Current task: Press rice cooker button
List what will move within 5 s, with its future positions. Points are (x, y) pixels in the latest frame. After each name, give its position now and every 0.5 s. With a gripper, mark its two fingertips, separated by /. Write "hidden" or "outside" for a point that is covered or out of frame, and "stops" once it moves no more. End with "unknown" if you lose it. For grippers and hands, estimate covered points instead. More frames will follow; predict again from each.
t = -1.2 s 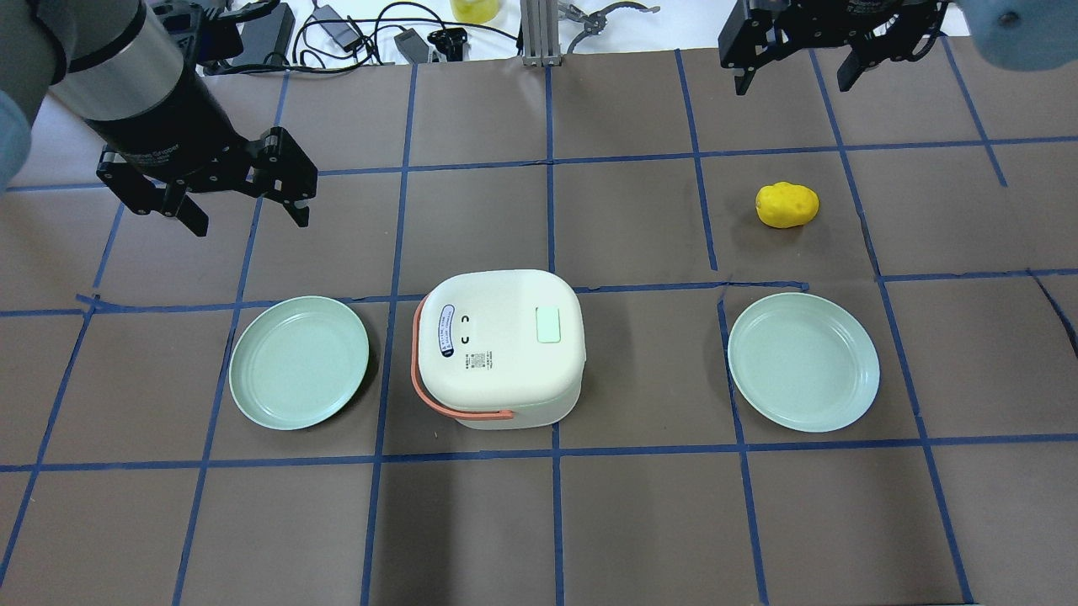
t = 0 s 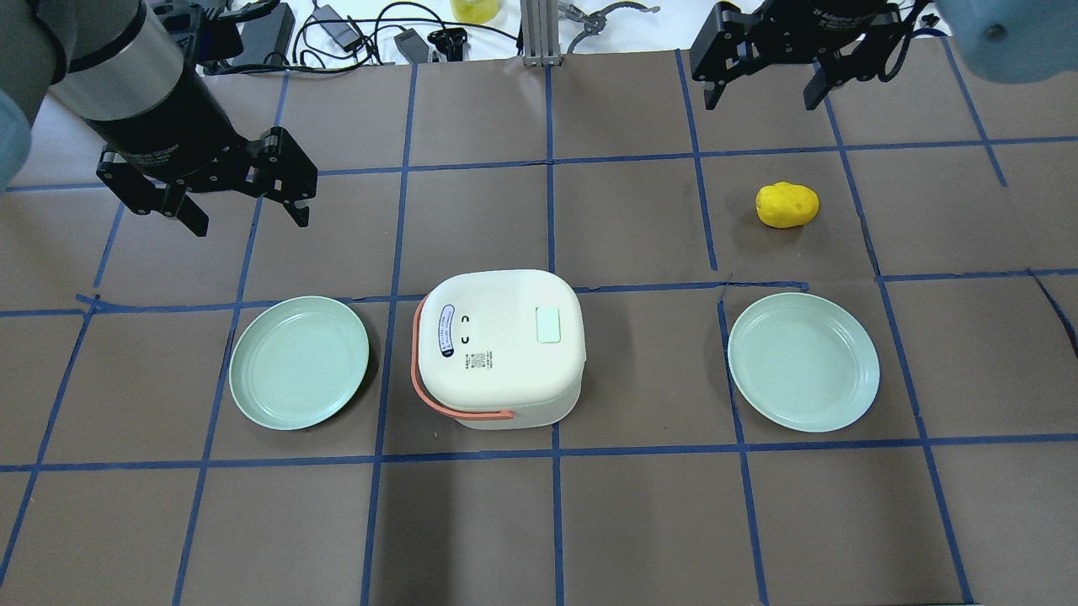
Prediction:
robot's right gripper: (711, 101)/(804, 103) (611, 187)/(697, 189) (557, 272)/(605, 271) (560, 304)/(561, 304) (564, 321)/(565, 321) (558, 316)/(558, 316) (556, 318)/(556, 318) (554, 318)/(555, 318) (548, 323)/(548, 323) (551, 325)/(551, 325) (550, 285)/(560, 285)

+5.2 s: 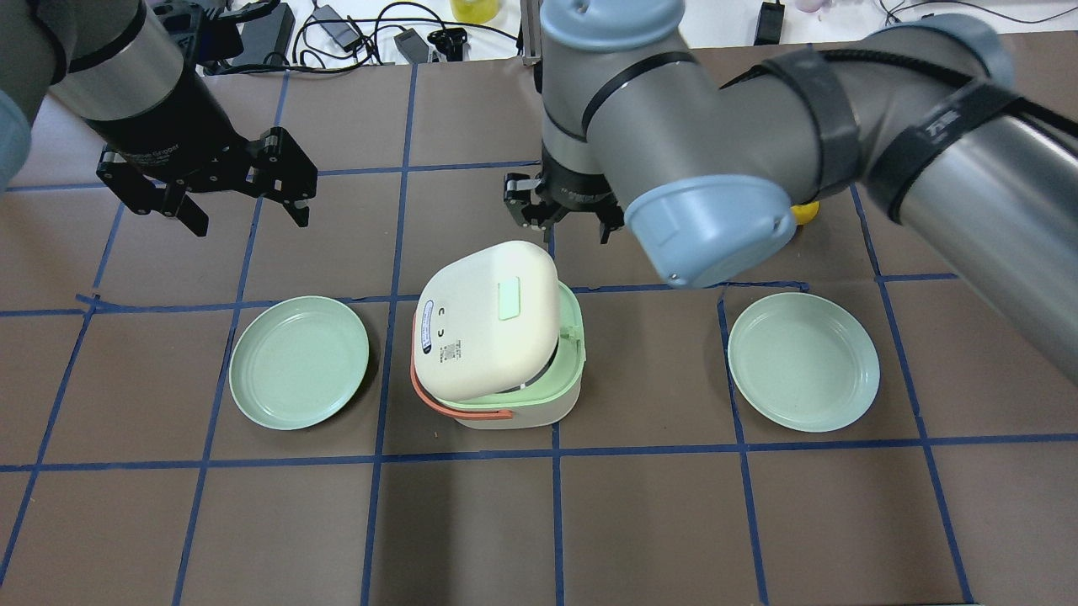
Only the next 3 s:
white rice cooker lid: (485, 320) (444, 313) (406, 306) stops
robot's right gripper: (552, 238)/(596, 239) (625, 153)/(715, 151) (703, 113)/(797, 100) (743, 82)/(839, 72) stops

